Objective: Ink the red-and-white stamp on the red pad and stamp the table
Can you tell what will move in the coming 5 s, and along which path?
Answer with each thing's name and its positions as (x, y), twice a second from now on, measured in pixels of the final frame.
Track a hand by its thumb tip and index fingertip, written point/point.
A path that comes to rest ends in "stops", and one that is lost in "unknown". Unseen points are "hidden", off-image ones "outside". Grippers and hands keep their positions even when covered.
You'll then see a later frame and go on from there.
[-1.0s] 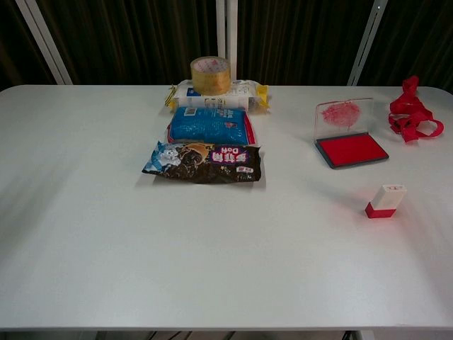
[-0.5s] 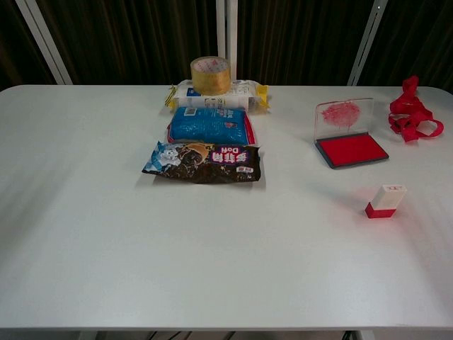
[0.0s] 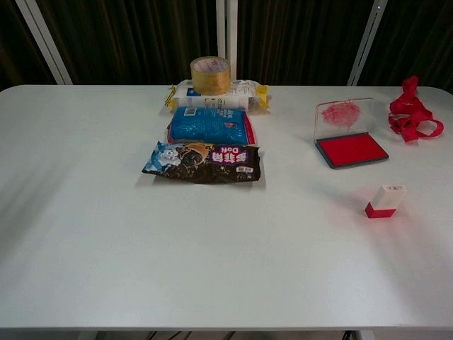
red-and-white stamp: (385, 202) (385, 202) (385, 202) (385, 202) (385, 202) (385, 201) (385, 187) (376, 150) (360, 127) (355, 136) (352, 138)
right robot hand: outside (436, 186)/(413, 125) (397, 198)/(390, 166) (396, 203)/(396, 180) (390, 203)/(392, 186) (387, 203)/(391, 189) (387, 190)/(392, 176) (377, 152)/(382, 138) (360, 128)/(363, 115) (355, 138)/(358, 125) (351, 139)/(354, 126)

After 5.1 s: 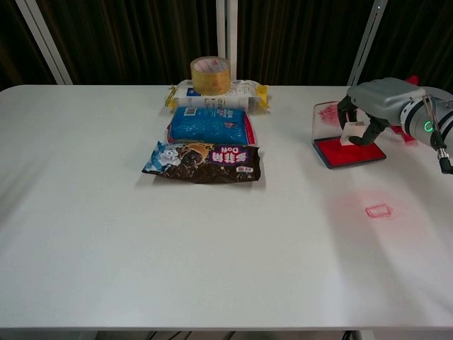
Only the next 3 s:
red-and-white stamp: (351, 137) (373, 129) (399, 193) (388, 198) (385, 200) stops
right robot hand: (350, 139)/(353, 126) (373, 130)/(376, 115) (400, 195)/(403, 181) (390, 200)/(393, 186) (386, 203)/(389, 188) (385, 201)/(385, 187) (390, 199)/(386, 185)

